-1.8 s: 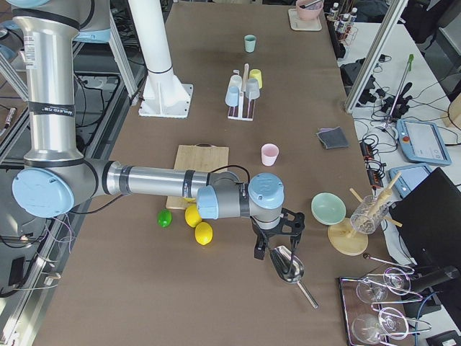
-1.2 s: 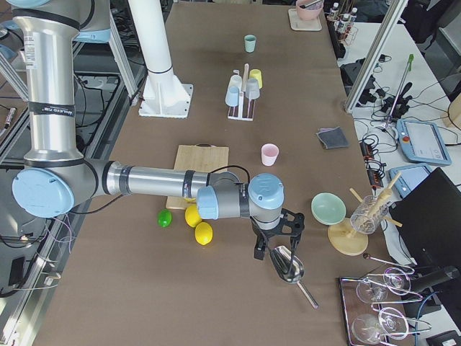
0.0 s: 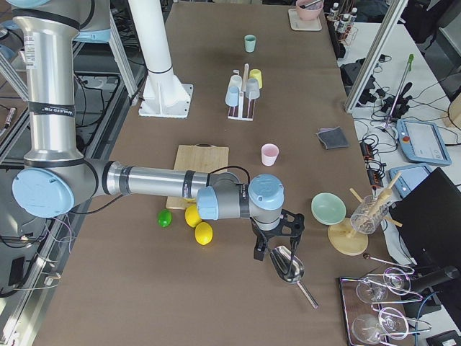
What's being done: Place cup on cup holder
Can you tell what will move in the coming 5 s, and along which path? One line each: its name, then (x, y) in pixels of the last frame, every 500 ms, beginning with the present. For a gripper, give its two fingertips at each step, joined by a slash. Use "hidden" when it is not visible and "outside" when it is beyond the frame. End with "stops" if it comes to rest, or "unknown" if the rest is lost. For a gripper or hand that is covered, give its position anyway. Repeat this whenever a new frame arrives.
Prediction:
robot's left gripper: outside/(262, 2) outside/(270, 1) (276, 3)/(275, 8) (278, 5)/(276, 10) (276, 14)/(273, 18) (272, 28)/(269, 33) (271, 33)/(269, 40) (269, 36)/(267, 44) (264, 41)/(261, 48) (261, 42)/(260, 50) (257, 44)/(256, 51)
robot's right gripper: (268, 229)/(262, 254) (269, 229)/(262, 254) (274, 223)/(268, 247) (284, 204)/(282, 227) (287, 184)/(289, 203) (284, 163)/(294, 178) (282, 146)/(296, 158) (282, 133)/(299, 141) (274, 138)/(293, 145) (268, 131)/(286, 137) (266, 131)/(285, 135)

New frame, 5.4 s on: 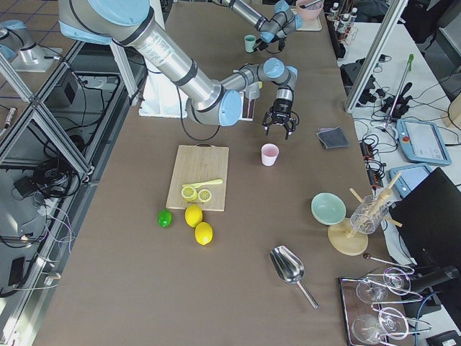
pink cup: (269, 154) (269, 154) (269, 153) (269, 153) (269, 154) (269, 154) (269, 155) (269, 155) (276, 154) (288, 154) (302, 152)
mint green cup: (250, 43) (250, 43) (250, 43) (250, 43) (250, 43) (249, 43) (253, 40) (256, 36) (265, 28) (274, 20) (278, 17)
robot's left gripper: (255, 44)/(254, 51) (254, 44)/(252, 51) (253, 43)/(251, 50) (252, 44)/(250, 51) (251, 44)/(250, 51) (250, 45)/(249, 50) (251, 44)/(250, 49) (257, 38)/(256, 43) (266, 31)/(265, 35) (276, 23)/(275, 25) (282, 18)/(281, 20)
robot's right gripper: (267, 136)/(285, 140) (273, 144)/(292, 148) (272, 146)/(291, 152) (265, 145)/(282, 153) (268, 140)/(284, 150) (264, 146)/(280, 156) (260, 151)/(275, 161) (261, 154)/(274, 161) (267, 154)/(280, 161) (281, 155)/(295, 161) (302, 145)/(316, 154)

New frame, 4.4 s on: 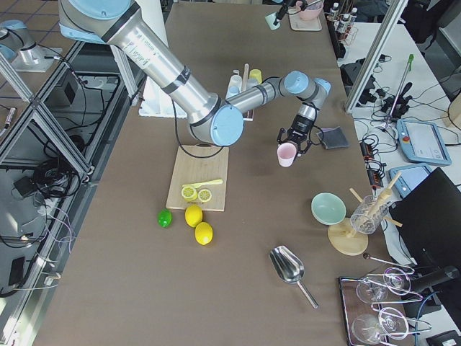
pink cup: (287, 154) (300, 153) (310, 146) (315, 131) (314, 112) (308, 105) (301, 107) (294, 108) (289, 97) (283, 86) (274, 77)
mint green cup: (273, 21) (278, 17) (282, 14) (283, 11) (285, 7) (278, 11) (265, 19) (251, 28) (241, 39) (232, 49) (232, 53)
robot's left gripper: (275, 24)/(274, 26) (282, 19)/(281, 20) (286, 17)/(284, 18) (288, 14)/(285, 14) (291, 8)/(287, 7) (294, 2)/(287, 2) (281, 13)/(271, 11) (258, 27)/(245, 26) (245, 42)/(233, 42) (238, 45)/(226, 46) (238, 49)/(226, 50)
robot's right gripper: (279, 154)/(292, 161) (300, 146)/(314, 154) (307, 144)/(320, 154) (313, 122)/(325, 132) (312, 102)/(322, 112) (306, 91)/(317, 101) (300, 99)/(310, 109) (290, 101)/(300, 112) (288, 91)/(298, 102) (280, 79)/(290, 89) (271, 69)/(283, 76)

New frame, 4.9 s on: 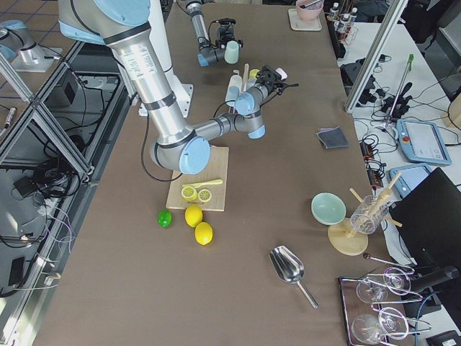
pink cup: (277, 77) (267, 77) (257, 77) (256, 79) (256, 82) (254, 90) (252, 97) stops
mint green cup: (231, 52) (233, 55) (234, 58) (236, 59) (237, 61) (237, 62) (236, 64) (236, 71) (236, 76) stops
robot's left gripper: (238, 49)/(226, 49) (239, 51)/(227, 51) (241, 54)/(229, 55) (242, 55)/(231, 57) (243, 57)/(231, 58) (242, 59)/(231, 60) (242, 59)/(231, 60) (244, 58)/(228, 60) (244, 58)/(228, 59) (249, 57)/(232, 59) (268, 54)/(253, 58)
robot's right gripper: (273, 71)/(284, 79) (260, 69)/(271, 75) (251, 72)/(262, 77) (252, 74)/(264, 79) (253, 75)/(265, 80) (252, 73)/(267, 80) (255, 80)/(271, 87) (265, 117)/(281, 128) (270, 158)/(281, 175) (278, 203)/(279, 225) (280, 234)/(271, 257)

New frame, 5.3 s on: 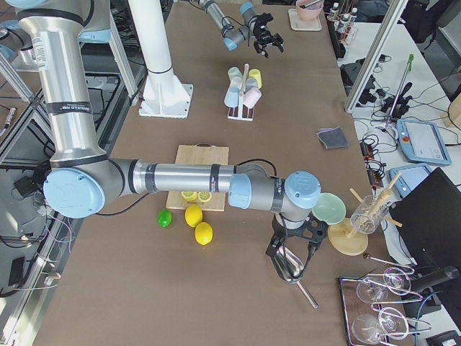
robot's left gripper: (282, 53)/(268, 58) (294, 54)/(284, 61) (289, 43)/(283, 51) (279, 22)/(276, 30) (267, 5)/(265, 11) outside/(265, 3) stops
robot's right gripper: (283, 230)/(272, 252) (281, 232)/(267, 254) (278, 233)/(265, 255) (277, 234)/(263, 256) (276, 234)/(262, 257) (267, 234)/(253, 256) (264, 234)/(248, 256) stops

